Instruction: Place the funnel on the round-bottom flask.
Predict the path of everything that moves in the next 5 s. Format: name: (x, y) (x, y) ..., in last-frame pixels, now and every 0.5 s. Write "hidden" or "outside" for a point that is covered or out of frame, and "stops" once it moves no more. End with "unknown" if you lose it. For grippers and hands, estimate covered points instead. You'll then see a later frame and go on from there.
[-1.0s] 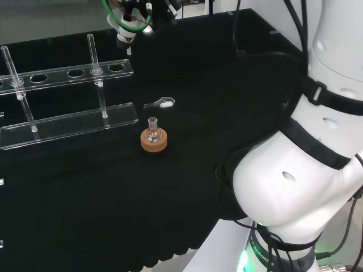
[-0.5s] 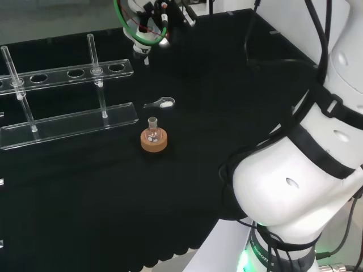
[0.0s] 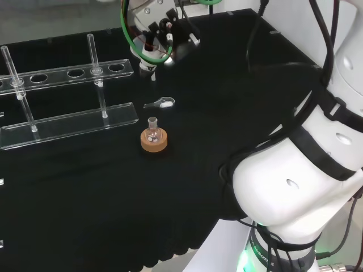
translucent plastic funnel: (145, 58) (147, 73) (147, 86) (145, 94) (146, 97) (147, 97) (146, 100) (146, 102) (147, 104) (149, 107) (147, 109)
robot's hand: (150, 54) (151, 71) (150, 83) (149, 92) (149, 94) (151, 95) (150, 96) (149, 100) (150, 102) (153, 106) (151, 107)

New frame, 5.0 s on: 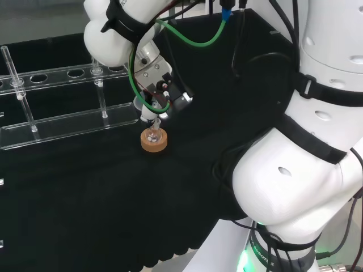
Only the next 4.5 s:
robot's hand: (151, 107) (150, 108) (145, 109) (143, 109) (147, 108) (148, 107) (151, 108) (151, 107) (149, 104) (147, 100)

